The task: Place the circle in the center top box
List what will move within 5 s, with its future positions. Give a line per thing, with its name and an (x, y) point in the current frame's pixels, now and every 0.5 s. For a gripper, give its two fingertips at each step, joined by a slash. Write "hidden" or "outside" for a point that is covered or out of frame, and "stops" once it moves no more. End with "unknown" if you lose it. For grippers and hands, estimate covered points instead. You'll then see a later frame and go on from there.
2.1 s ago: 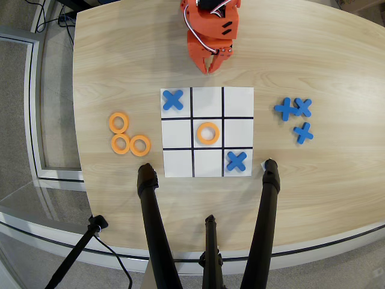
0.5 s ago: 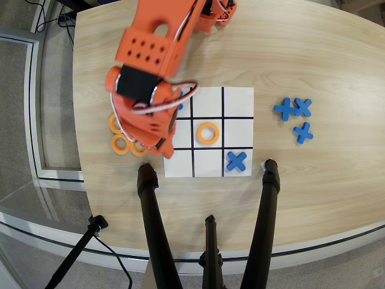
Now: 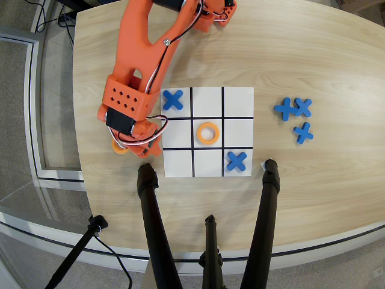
gripper: (142, 138)/(158, 152) (141, 141)/(157, 155) (140, 141)/(156, 155) (141, 139)/(154, 151) (141, 138)/(148, 144) (141, 138)/(145, 141) (140, 141)/(142, 143) (152, 144)/(152, 144) (227, 137)/(227, 137) (228, 159)/(228, 159) (212, 166)/(212, 166)

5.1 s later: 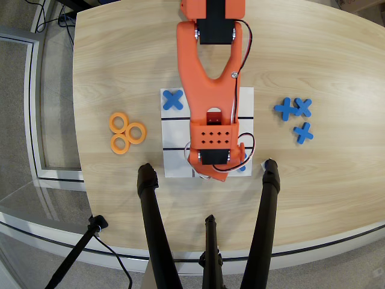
orange ring: (136, 133) (136, 133) (136, 133) (136, 133) (136, 133) (136, 133) (136, 133) (138, 126) (144, 135) hidden hidden
gripper: (208, 166)/(209, 166) (209, 155)/(230, 162) (199, 90)/(221, 95) (194, 83)/(215, 88) (149, 110)/(168, 123) (141, 142)/(157, 154) (142, 138)/(157, 149) (145, 128)/(161, 137) (152, 143)/(168, 153) (145, 137)/(160, 148) (152, 122)/(167, 133)

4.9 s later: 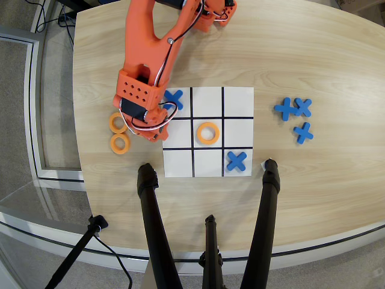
gripper: (152, 124)/(167, 135) (151, 123)/(156, 127) (157, 126)/(158, 128) (157, 161)/(159, 163) (218, 175)/(220, 176) (209, 162)/(211, 164) (217, 163)/(219, 164) (214, 168)/(216, 170) (214, 165)/(216, 166) (215, 167)/(220, 170) (207, 178)/(224, 188)

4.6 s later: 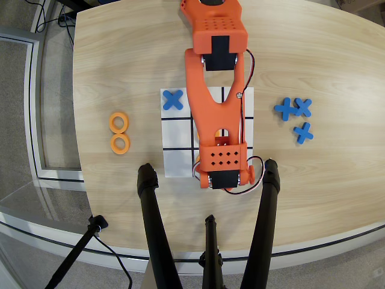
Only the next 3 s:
gripper: (214, 165)/(222, 169) (204, 180)/(224, 191) (207, 96)/(229, 99) (207, 74)/(211, 74) (174, 62)/(174, 62) (148, 14)/(148, 14) (148, 14)/(148, 14)

